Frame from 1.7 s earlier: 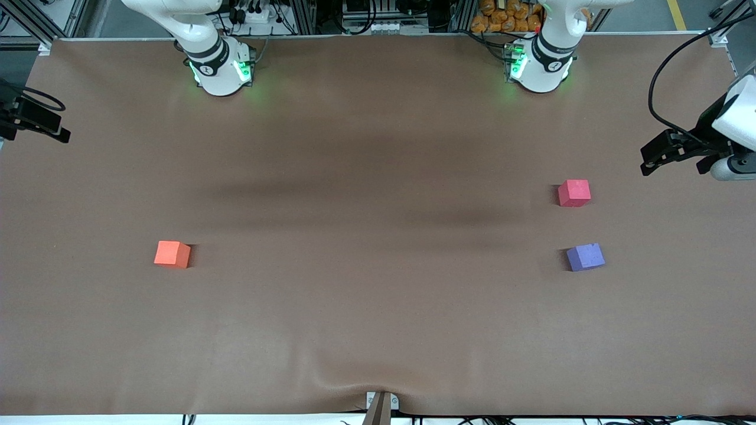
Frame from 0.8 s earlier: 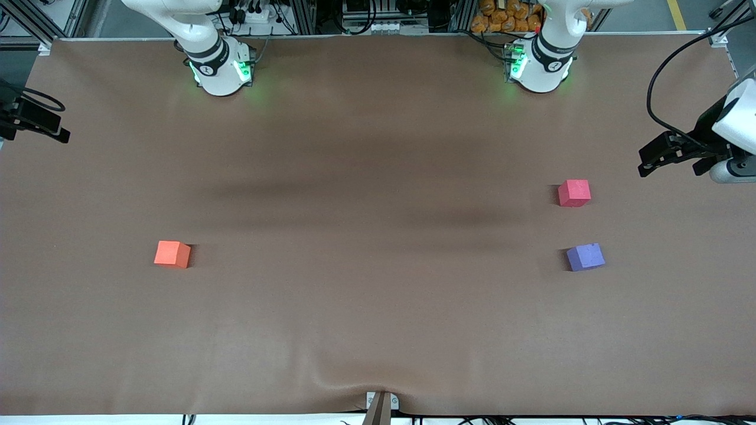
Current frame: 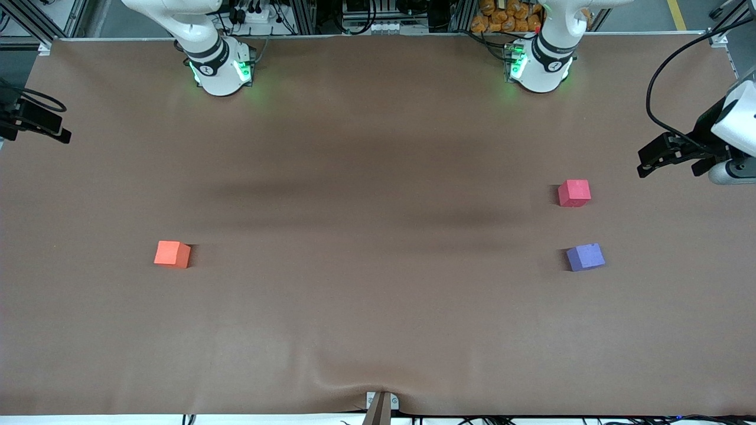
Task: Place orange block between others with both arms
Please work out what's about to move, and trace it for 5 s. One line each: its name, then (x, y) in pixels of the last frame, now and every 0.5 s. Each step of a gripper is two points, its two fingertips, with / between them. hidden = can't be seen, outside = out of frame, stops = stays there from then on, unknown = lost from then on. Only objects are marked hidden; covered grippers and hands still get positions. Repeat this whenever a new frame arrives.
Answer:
robot's right gripper: (18, 136)/(68, 138) (36, 149)/(82, 152) (54, 162)/(98, 165) (84, 192)/(124, 195) (109, 230)/(145, 232) (126, 241)/(160, 244) (140, 250)/(172, 252) (146, 251)/(178, 254) (150, 252)/(181, 254) (154, 252)/(183, 255) (164, 253)/(182, 255)

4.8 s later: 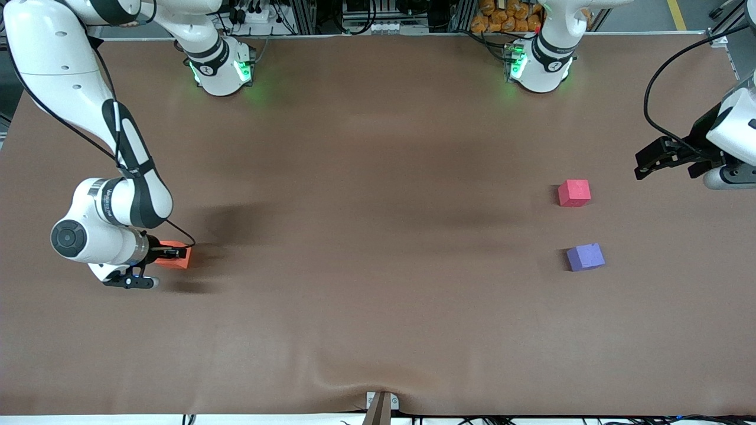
orange block: (172, 254) (202, 250) (232, 246) (300, 233) (357, 227) (372, 234) stops
robot's left gripper: (639, 176)/(688, 174) (639, 176)/(688, 174) (639, 176)/(688, 174) (639, 176)/(688, 174) (637, 177)/(686, 175) (636, 178)/(685, 176) (630, 180)/(677, 178) (628, 181)/(675, 179) (624, 185)/(671, 184) (582, 212)/(626, 212) (525, 231)/(567, 228)
robot's right gripper: (163, 253)/(181, 254) (164, 255)/(183, 255) (202, 246)/(223, 243) (289, 227)/(310, 223) (353, 219)/(373, 217) (363, 231)/(382, 232) (359, 234)/(377, 235) (354, 237)/(380, 239) (324, 237)/(359, 239) (253, 249)/(290, 251) (137, 244)/(176, 244)

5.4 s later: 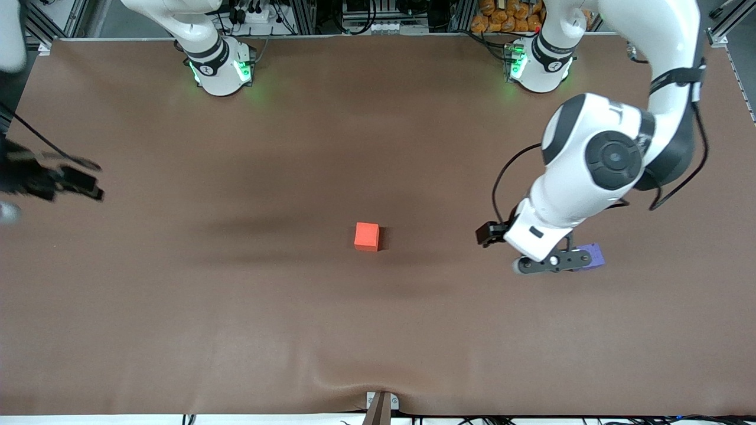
orange block: (367, 236) (367, 236) (367, 236) (367, 236) (367, 236) (367, 236) (367, 236) (367, 236) (369, 237) (385, 246) (428, 250)
robot's left gripper: (484, 244)/(524, 239) (444, 254)/(482, 248) (398, 245)/(433, 238) (376, 235)/(410, 231) (360, 229)/(392, 226) (350, 229)/(382, 227) (350, 228)/(381, 229) (351, 231)/(382, 233) (357, 235)/(375, 236) (373, 242)/(391, 242) (417, 255)/(436, 252)
robot's right gripper: (54, 195)/(99, 195) (17, 164)/(64, 167) (17, 159)/(64, 164) (26, 157)/(73, 161) stops

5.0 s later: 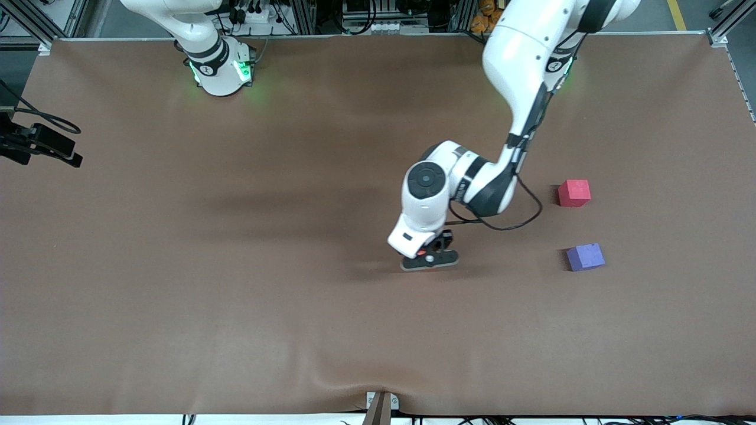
orange block: (424, 250) (476, 247) (522, 238) (563, 229) (579, 223) (583, 222) (581, 223) stops
robot's left gripper: (413, 254)/(432, 252) (462, 253)/(481, 250) (511, 236)/(531, 233) (562, 228)/(581, 227) (571, 221)/(590, 220) (576, 220)/(595, 218) (572, 222)/(591, 220) (568, 224)/(585, 223) (564, 226)/(595, 224) (585, 230)/(620, 228) (595, 236)/(637, 235)

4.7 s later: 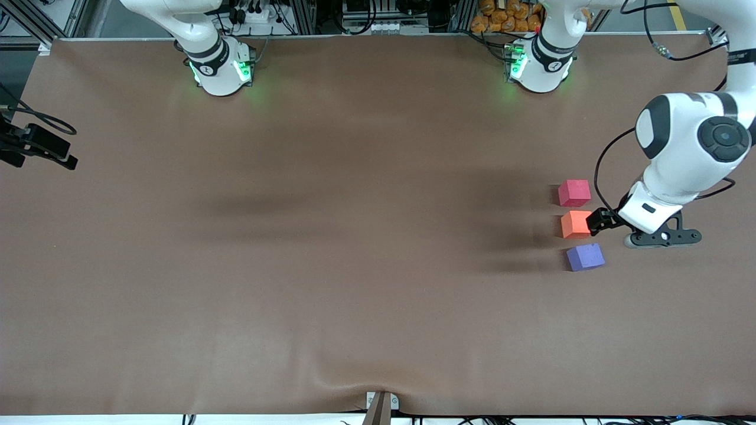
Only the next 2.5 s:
robot's left gripper: (593, 233)/(632, 231) (605, 233)/(649, 232) (610, 209)/(658, 209) (627, 172)/(679, 172) (631, 155)/(683, 155) (634, 161)/(685, 160)

